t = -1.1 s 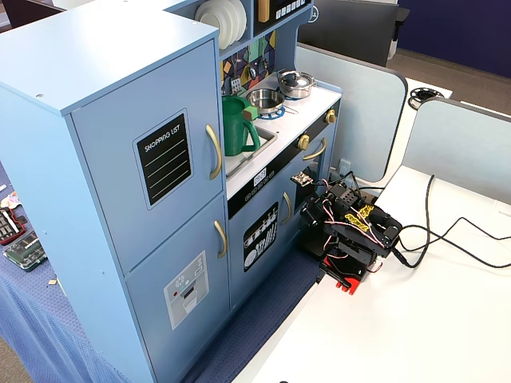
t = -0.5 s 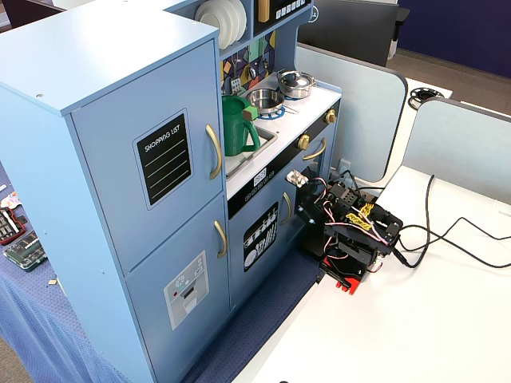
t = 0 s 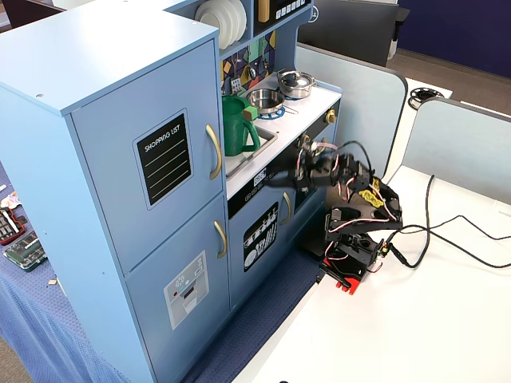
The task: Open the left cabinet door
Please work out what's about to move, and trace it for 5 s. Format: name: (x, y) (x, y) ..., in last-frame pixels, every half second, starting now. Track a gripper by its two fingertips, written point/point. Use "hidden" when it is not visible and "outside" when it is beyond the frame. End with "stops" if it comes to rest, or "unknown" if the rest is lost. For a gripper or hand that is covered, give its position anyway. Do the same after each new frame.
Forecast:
blue cabinet door with shopping list: (158, 152) (158, 152) (161, 154) (166, 156) (173, 161) (178, 166) (183, 172) (187, 178) (188, 182) stops
gripper: (262, 177)/(262, 179) (243, 155)/(241, 164) (224, 149)/(222, 160) (214, 164)/(214, 175) (246, 170)/(250, 181) (269, 140)/(268, 142) (241, 160)/(241, 160) (246, 193)/(247, 193) (252, 205)/(252, 205) (278, 188)/(278, 188) (304, 221)/(304, 221)

